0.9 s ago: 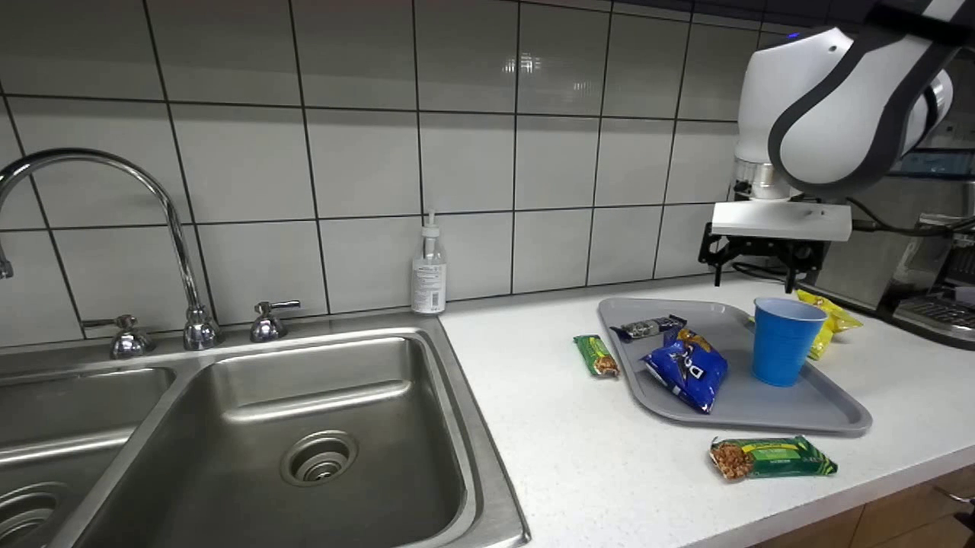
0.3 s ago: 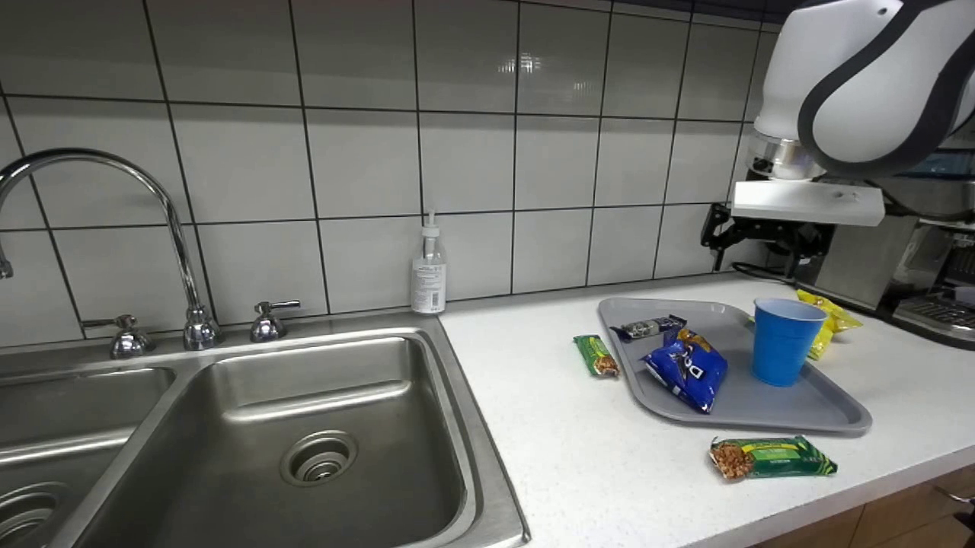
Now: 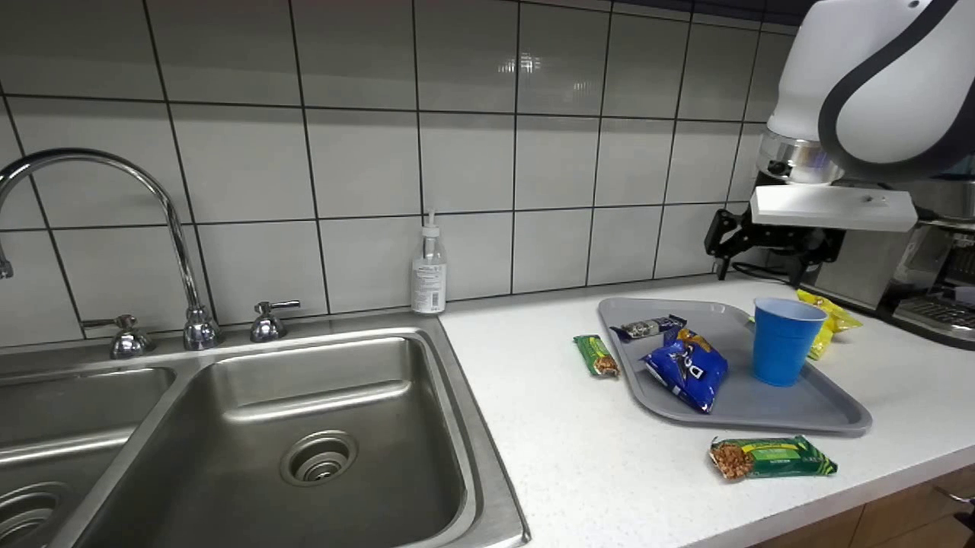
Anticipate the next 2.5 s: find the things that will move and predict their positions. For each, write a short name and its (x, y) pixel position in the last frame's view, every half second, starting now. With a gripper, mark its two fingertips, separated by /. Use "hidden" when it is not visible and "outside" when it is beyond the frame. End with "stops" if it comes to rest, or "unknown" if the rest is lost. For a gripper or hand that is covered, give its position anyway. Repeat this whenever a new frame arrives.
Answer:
gripper: (789, 280)/(722, 278) (791, 294)/(725, 293) (785, 305)/(721, 305) (791, 308)/(728, 308) stops

